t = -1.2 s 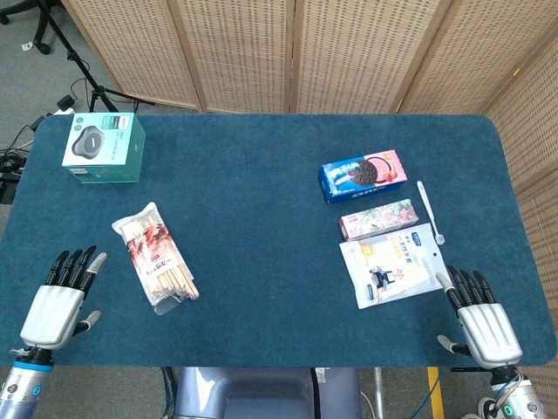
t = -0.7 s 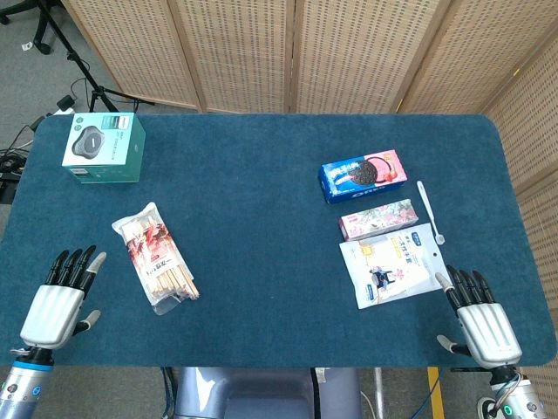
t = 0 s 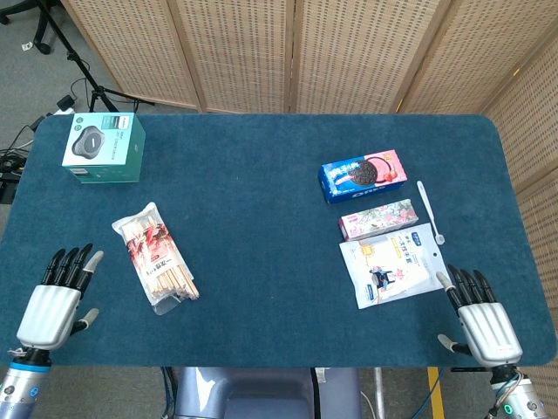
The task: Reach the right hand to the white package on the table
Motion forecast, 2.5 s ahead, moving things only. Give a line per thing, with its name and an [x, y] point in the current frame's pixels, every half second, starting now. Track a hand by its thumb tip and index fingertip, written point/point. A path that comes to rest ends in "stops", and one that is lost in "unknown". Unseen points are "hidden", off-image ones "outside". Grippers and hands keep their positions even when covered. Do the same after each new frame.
left robot hand: [97, 310]/[101, 252] [93, 305]/[95, 247] [92, 303]/[90, 244] [89, 303]/[87, 244] [91, 303]/[89, 245] [93, 304]/[93, 246]
right robot hand: [439, 335]/[438, 273] [431, 323]/[427, 263] [411, 293]/[402, 244] [396, 278]/[384, 234] [385, 273]/[376, 227] [378, 271]/[369, 223]

